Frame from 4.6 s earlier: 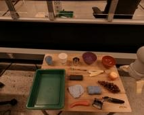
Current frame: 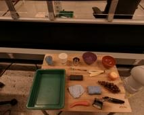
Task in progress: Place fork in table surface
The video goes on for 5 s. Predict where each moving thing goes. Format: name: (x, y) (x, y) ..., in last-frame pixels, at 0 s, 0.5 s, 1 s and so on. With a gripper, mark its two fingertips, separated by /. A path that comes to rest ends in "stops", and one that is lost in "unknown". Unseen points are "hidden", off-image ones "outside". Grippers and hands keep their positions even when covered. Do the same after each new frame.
robot's right gripper: (128, 97)/(118, 84) (115, 97)/(104, 81) (101, 92)/(91, 77) (95, 86)/(85, 72) (89, 86)/(79, 73) (88, 87)/(78, 74) (87, 87)/(78, 74) (86, 86)/(77, 75) (82, 82)/(74, 71) (82, 80)/(74, 69) (82, 78)/(74, 67)

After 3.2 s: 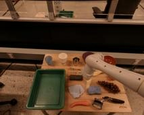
robot's right gripper: (86, 87)/(77, 75) (84, 85)/(75, 73) (82, 82)/(74, 71) (82, 79)/(74, 68) (81, 77)/(74, 66) (82, 75)/(74, 65) (81, 74)/(74, 66) (80, 74)/(74, 66) (80, 73)/(75, 65) stops

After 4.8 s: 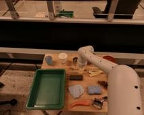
metal fork: (79, 70) (79, 70) (79, 70) (78, 69) (78, 70) (78, 69) (78, 67) (78, 66) (78, 67) (78, 67) (78, 68)
robot's right gripper: (80, 74)/(77, 66) (78, 72)/(75, 64) (78, 72)/(75, 66) (77, 71)/(75, 68) (77, 70)/(76, 69) (77, 69)/(77, 68) (76, 67)/(76, 67) (76, 67)/(76, 66) (76, 67)/(76, 66) (77, 69)/(75, 66) (78, 73)/(75, 63)

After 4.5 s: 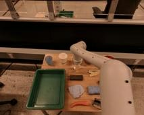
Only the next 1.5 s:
robot's right gripper: (77, 69)/(75, 66) (78, 73)/(75, 63) (78, 73)/(75, 63) (79, 73)/(76, 63)

